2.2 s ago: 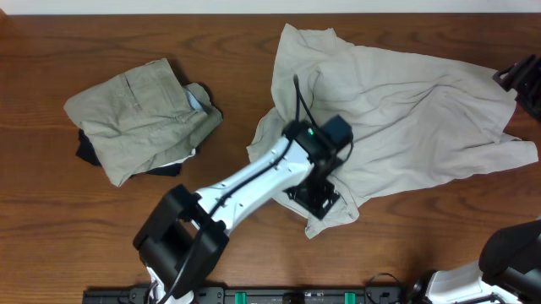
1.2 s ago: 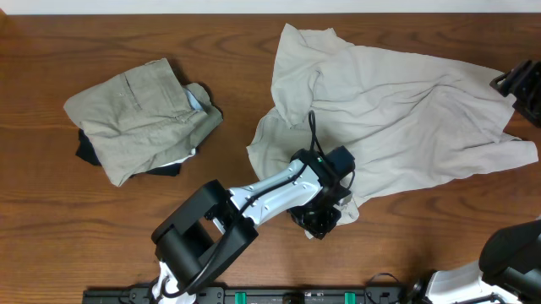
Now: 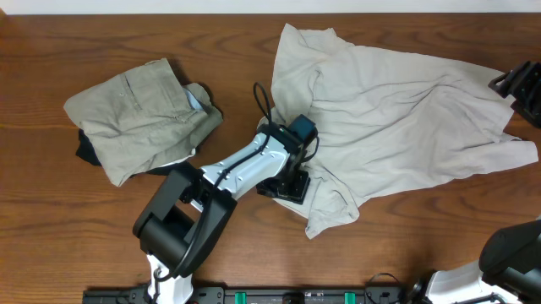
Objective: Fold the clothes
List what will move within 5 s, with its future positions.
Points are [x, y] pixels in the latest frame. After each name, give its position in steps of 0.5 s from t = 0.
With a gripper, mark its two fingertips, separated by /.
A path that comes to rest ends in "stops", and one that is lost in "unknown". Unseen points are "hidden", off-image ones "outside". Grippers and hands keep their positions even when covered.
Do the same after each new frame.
light grey t-shirt: [374, 125] [369, 129] [354, 134] [354, 134] [354, 133] [351, 131] [349, 129] stops
robot's left gripper: [277, 197]/[300, 203] [247, 198]/[248, 198] [205, 176]/[210, 176] [205, 173]/[219, 175] [257, 187]/[277, 197] [259, 217]/[278, 229] [258, 222]/[273, 232] [259, 223]/[272, 231] [259, 223]/[272, 232] [260, 223]/[273, 231] [262, 227]/[276, 235]
robot's right gripper: [491, 84]/[511, 103] [489, 88]/[509, 107] [447, 131]/[470, 149] [461, 157]/[479, 175] [456, 166]/[469, 181] [459, 129]/[462, 134] [478, 149]/[485, 169] [482, 161]/[488, 174] [481, 174]/[481, 174] [515, 144]/[515, 144] [486, 120]/[486, 120]

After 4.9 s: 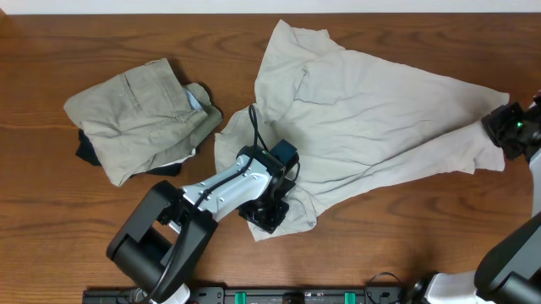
light grey t-shirt: [348, 125] [348, 125] [348, 125] [346, 126] [343, 126] [341, 127] [342, 128] [342, 128] [339, 126] [333, 122] [327, 127]
robot's left gripper: [260, 224]/[273, 233] [285, 211]/[302, 222] [301, 209]/[321, 228] [288, 213]/[289, 214] [262, 144]/[263, 145] [256, 128]/[257, 129] [254, 129]/[255, 130] [254, 130]/[255, 130] [248, 124]/[249, 124] [190, 86]/[192, 87] [197, 89]/[198, 89]
robot's right gripper: [486, 121]/[486, 121] [483, 132]/[483, 132] [480, 133]/[481, 135] [477, 137]/[479, 141] [464, 147]/[477, 164] [412, 163]/[423, 175] [424, 183]/[433, 191] [420, 182]/[427, 188] [441, 154]/[441, 154] [501, 137]/[501, 137] [491, 147]/[491, 147]

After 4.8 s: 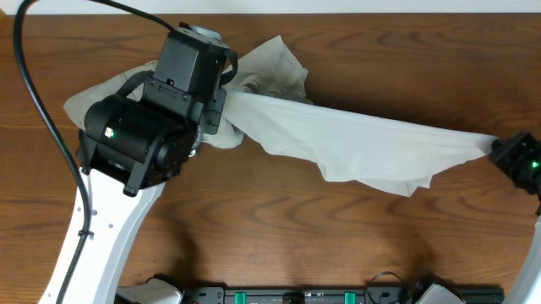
light grey t-shirt: [332, 123] [319, 134] [307, 139] [307, 139] [307, 139] [307, 139] [307, 139] [308, 139] [321, 126] [330, 116] [318, 129]
robot's left gripper: [188, 86]/[189, 87] [221, 94]/[222, 95] [241, 104]/[242, 105] [241, 105]/[242, 105] [241, 105]/[242, 105] [241, 105]/[242, 105] [241, 105]/[242, 105] [241, 105]/[242, 105] [229, 96]/[230, 96] [158, 66]/[159, 66] [201, 73]/[203, 73]
robot's right gripper: [496, 143]/[496, 143] [467, 146]/[467, 146] [447, 147]/[455, 155] [434, 164]/[443, 172] [425, 166]/[434, 173] [424, 160]/[432, 168] [422, 163]/[430, 170] [430, 155]/[430, 155] [467, 131]/[467, 131] [499, 94]/[499, 94] [467, 126]/[467, 126]

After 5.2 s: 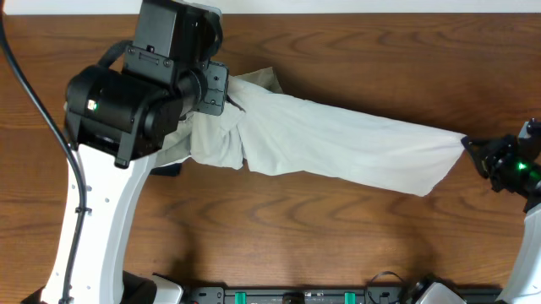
light grey t-shirt: [314, 133] [297, 137] [288, 139] [287, 139] [287, 139] [287, 139] [299, 131] [321, 114] [322, 110] [324, 110] [339, 139]
robot's left gripper: [204, 73]/[206, 73] [205, 73]/[207, 74] [206, 74]/[207, 74] [207, 70]/[208, 70] [207, 68]/[208, 69] [208, 66]/[209, 66] [203, 58]/[205, 59] [181, 61]/[183, 62] [145, 48]/[147, 48] [140, 41]/[142, 41] [189, 78]/[191, 78]
robot's right gripper: [463, 140]/[463, 140] [448, 136]/[451, 138] [447, 144]/[447, 144] [388, 154]/[398, 158] [382, 153]/[396, 155] [373, 157]/[373, 157] [412, 138]/[412, 138] [492, 101]/[492, 101] [532, 71]/[532, 71] outside [510, 99]/[510, 99]

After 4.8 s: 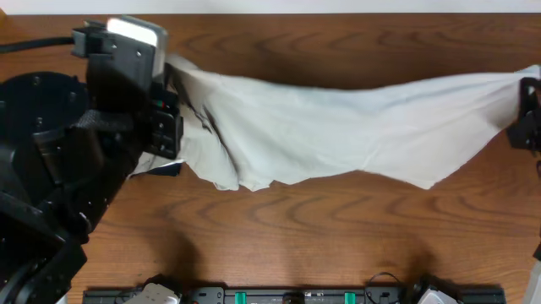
light grey t-shirt: [330, 127] [355, 163] [344, 166] [375, 72] [377, 47] [360, 69] [343, 91] stops
robot's left gripper: [170, 64]/[172, 65] [201, 87]/[202, 88] [182, 53]/[184, 54] outside [245, 7]/[247, 10] [244, 66]/[249, 71] [226, 58]/[247, 72] [211, 57]/[242, 70] [216, 62]/[247, 73] [223, 73]/[250, 84] [274, 132]/[297, 141]
robot's right gripper: [523, 81]/[523, 81] outside outside outside outside [523, 100]/[533, 104] [495, 103]/[518, 113] [442, 158]/[460, 171] [437, 165]/[448, 174] [447, 172]/[447, 172] [472, 164]/[472, 164]

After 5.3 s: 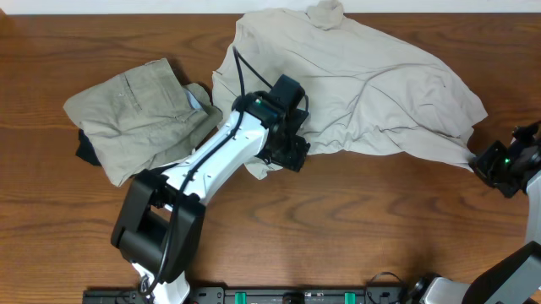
light grey t-shirt: [342, 90] [342, 90] [343, 104] [343, 120] [343, 128] stops
robot's left gripper: [280, 155]/[303, 164] [282, 160]/[296, 167] [264, 188]/[264, 189] [253, 198]/[254, 198] [247, 197]/[257, 202] [333, 144]/[345, 153] [342, 173]/[355, 183] [337, 183]/[350, 193] stops
robot's right gripper: [473, 165]/[473, 165] [473, 164]/[473, 164] [492, 172]/[492, 172] [491, 183]/[493, 185] [496, 159]/[507, 171] [480, 141]/[488, 152] [478, 131]/[484, 140] [469, 126]/[479, 142] [489, 100]/[489, 100] [480, 108]/[486, 126] [474, 115]/[480, 130]

